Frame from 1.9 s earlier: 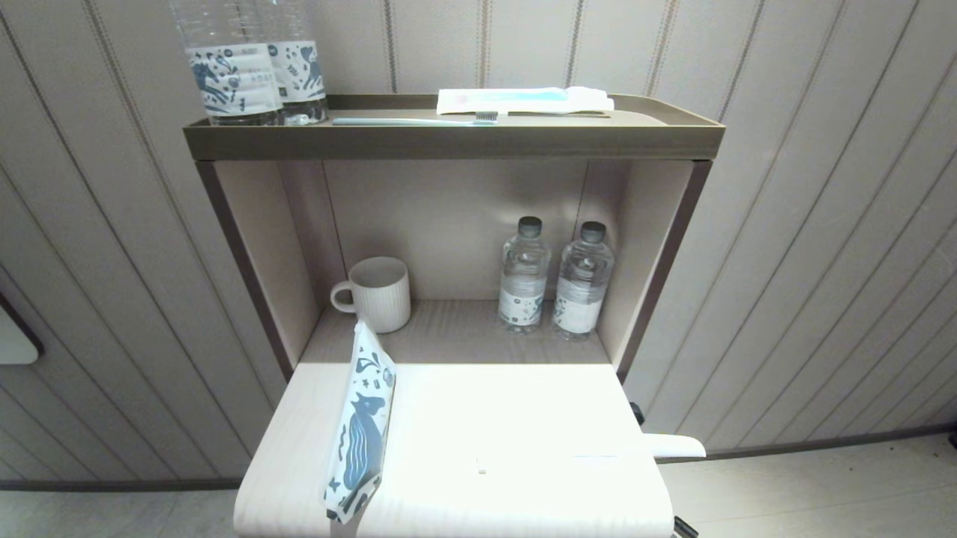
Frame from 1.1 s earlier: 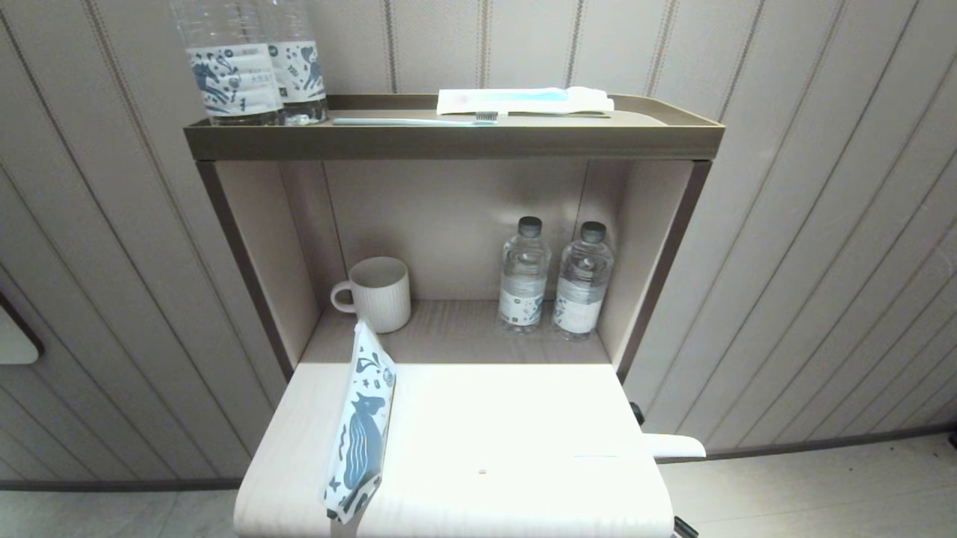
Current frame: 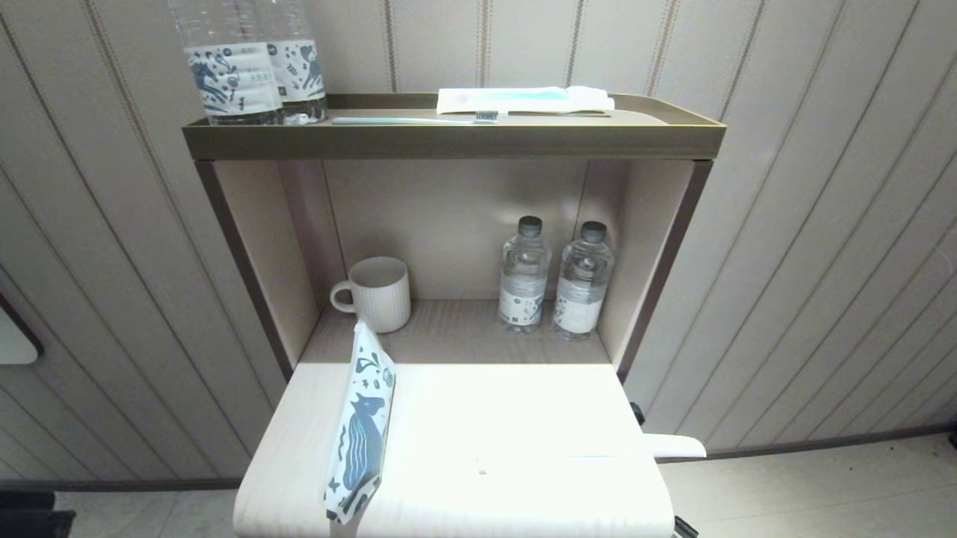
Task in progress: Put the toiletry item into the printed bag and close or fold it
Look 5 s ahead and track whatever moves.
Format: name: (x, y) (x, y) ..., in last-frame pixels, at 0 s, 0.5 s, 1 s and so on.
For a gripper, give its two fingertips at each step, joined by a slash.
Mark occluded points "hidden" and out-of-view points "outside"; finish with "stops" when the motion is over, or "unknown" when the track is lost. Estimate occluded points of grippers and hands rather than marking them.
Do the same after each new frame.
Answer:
white zip bag with blue horse print: (360, 423) (360, 423) (360, 423) (360, 423) (360, 423) (360, 423) (360, 423) (367, 413) (364, 369) (382, 367) (432, 431)
robot's left gripper: (42, 507)/(65, 523) (207, 423)/(282, 420) (261, 370)/(344, 365) (301, 394)/(385, 390) (300, 413)/(384, 402) (320, 428)/(405, 412) (333, 433)/(388, 424) (358, 431)/(361, 431) (356, 380)/(359, 380) (303, 451)/(304, 456) (353, 497)/(354, 504)

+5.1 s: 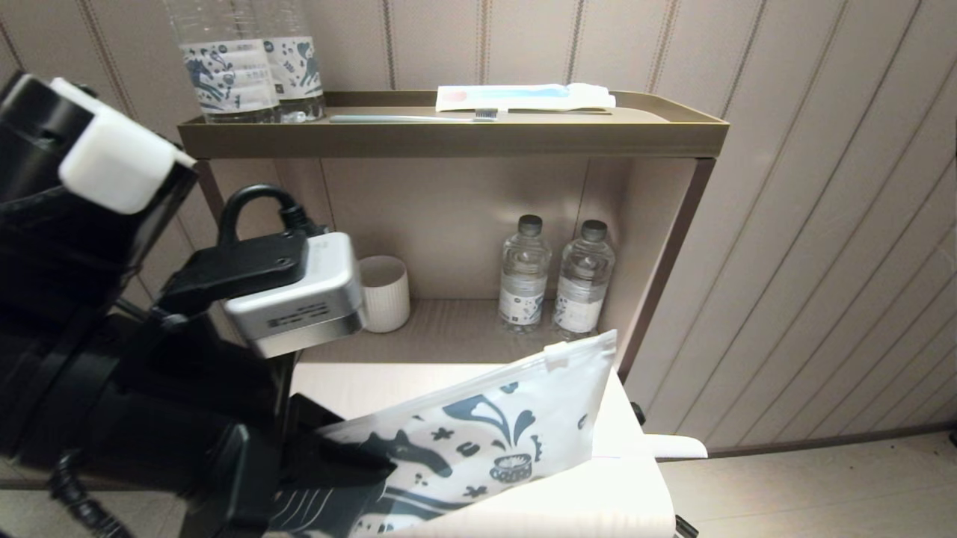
white zip bag with blue horse print: (446, 448) (495, 408) (511, 480) (536, 484) (547, 485) (547, 487) (549, 484) (547, 479) (538, 475) (535, 464) (534, 456)
robot's left gripper: (385, 458)/(386, 464) (445, 409)/(446, 413) (444, 474)/(444, 480) (459, 487)/(459, 493) (465, 485)/(465, 491) (463, 490)/(463, 496) (468, 482)/(468, 488) (470, 482)/(470, 487) (467, 477)/(467, 483) (468, 466)/(468, 471) (471, 463)/(471, 468)
robot's right gripper: outside outside outside outside/(798, 452) (719, 527)/(666, 404) (683, 536)/(617, 393) (643, 535)/(589, 400) (638, 536)/(582, 397) outside/(599, 401) (639, 535)/(582, 407) (617, 504)/(581, 418)

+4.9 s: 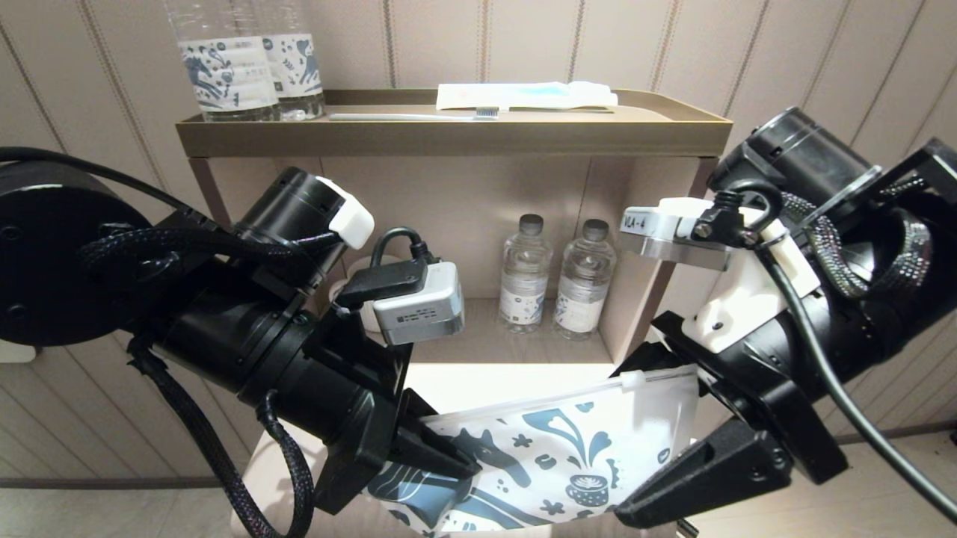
white zip bag with blue horse print: (532, 454) (544, 464) (555, 474) (564, 483) (537, 471) (496, 492) (468, 491) (456, 489) (452, 483) (449, 479) (443, 472)
robot's left gripper: (471, 464)/(471, 469) (472, 463)/(472, 468) (471, 469)/(471, 474) (473, 445)/(474, 467) (483, 379)/(498, 454) (494, 327)/(537, 388) (500, 330)/(549, 399) (509, 332)/(561, 407) (514, 341)/(568, 429) (518, 349)/(573, 446) (527, 366)/(558, 421)
robot's right gripper: (622, 516)/(580, 417) (594, 453)/(593, 449) (600, 448)/(598, 444) (621, 457)/(619, 453) (611, 462)/(609, 457) (558, 477)/(557, 472) (538, 476)/(537, 471) (528, 476)/(527, 472) (521, 466)/(520, 462) (518, 461)/(517, 458) (515, 452)/(514, 448)

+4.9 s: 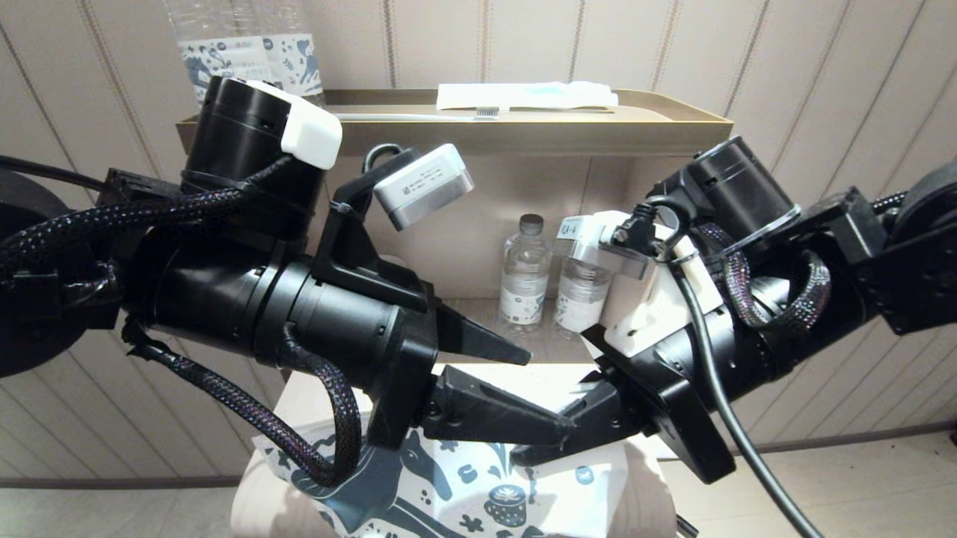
white zip bag with blue horse print: (446, 475) (435, 465) (426, 461) (435, 469) (443, 477) (440, 480) (436, 482) (436, 480) (429, 477) (421, 477) (446, 484)
robot's left gripper: (523, 361)/(563, 431) (542, 394)/(543, 396) (554, 408)/(555, 411) (543, 402)/(559, 431) (534, 380)/(577, 460) (534, 367)/(589, 466) (543, 360)/(604, 470) (544, 363)/(602, 461) (573, 406)/(578, 414) (574, 410)/(577, 415) (557, 411)/(560, 416)

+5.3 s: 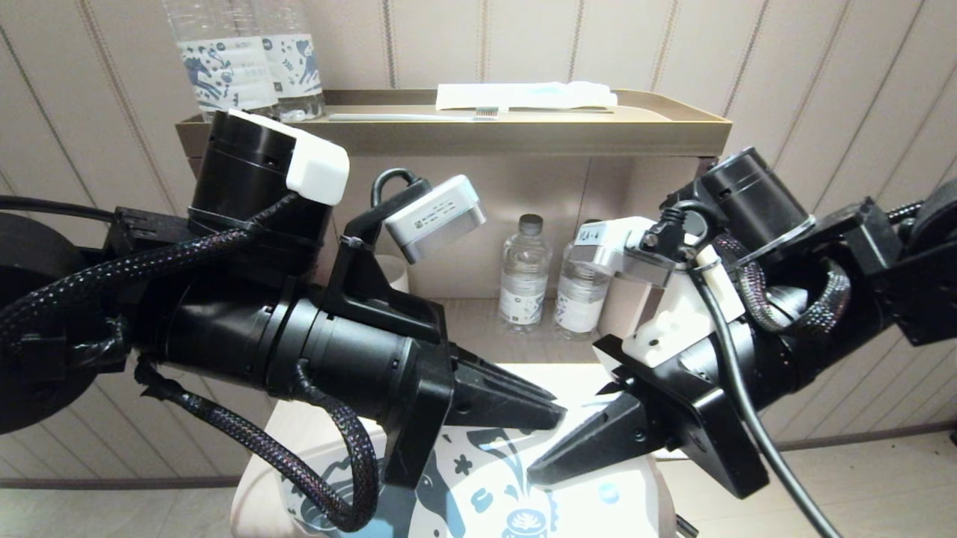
white zip bag with blue horse print: (468, 489) (481, 486) (496, 479) (515, 470) (538, 469) (544, 468) (514, 443) (478, 423) (481, 403) (488, 407) (493, 408)
robot's left gripper: (545, 409)/(548, 414) (508, 402)/(510, 406) (446, 386)/(448, 390) (404, 378)/(405, 381) (375, 370)/(376, 373) (370, 365)/(370, 368) (389, 359)/(389, 363) (408, 361)/(408, 365) (404, 342)/(405, 345) (389, 349)/(390, 352) (391, 347)/(392, 354)
robot's right gripper: (535, 468)/(534, 464) (545, 465)/(544, 461) (565, 467)/(563, 463) (591, 470)/(588, 466) (622, 480)/(619, 476) (633, 484)/(630, 479) (586, 446)/(584, 442) (539, 425)/(538, 422) (543, 415)/(542, 412) (559, 402)/(558, 400) (561, 401)/(560, 398)

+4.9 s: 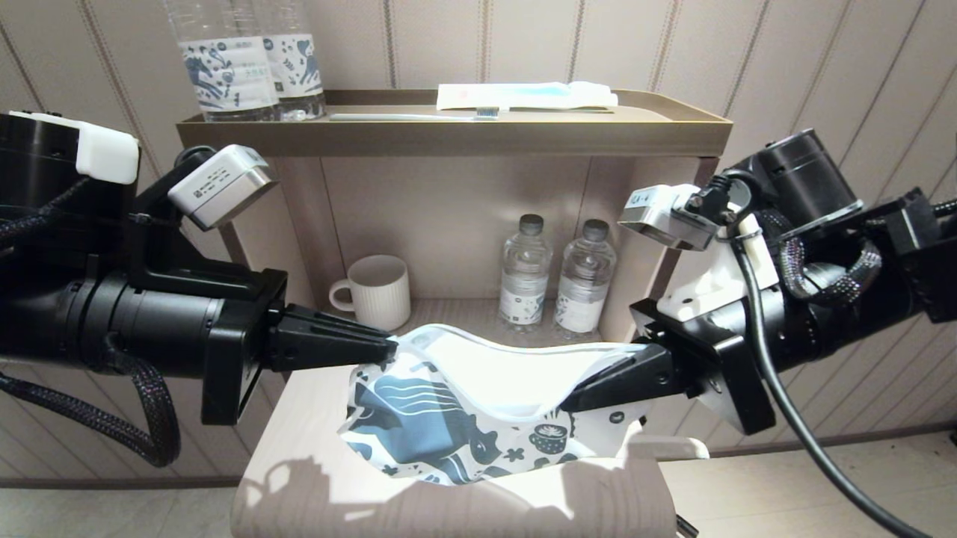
white zip bag with blue horse print: (493, 407) (493, 413) (513, 426) (504, 407) (501, 402) (477, 416) (475, 412) (476, 411) (478, 406) (483, 401) (474, 406)
robot's left gripper: (391, 346)/(392, 349) (390, 334)/(396, 375) (374, 313)/(383, 360) (380, 289)/(375, 348) (387, 321)/(373, 418) (399, 320)/(383, 423) (405, 336)/(388, 443) (406, 336)/(390, 441) (404, 351)/(396, 408) (400, 377)/(400, 380) (400, 378)/(400, 381)
robot's right gripper: (561, 400)/(560, 398) (562, 399)/(561, 396) (585, 410)/(584, 407) (576, 394)/(574, 390) (568, 392)/(567, 389) (543, 408)/(541, 404) (535, 400)/(534, 397) (536, 401)/(535, 398) (537, 400)/(536, 397) (535, 397)/(534, 394) (524, 406)/(524, 403)

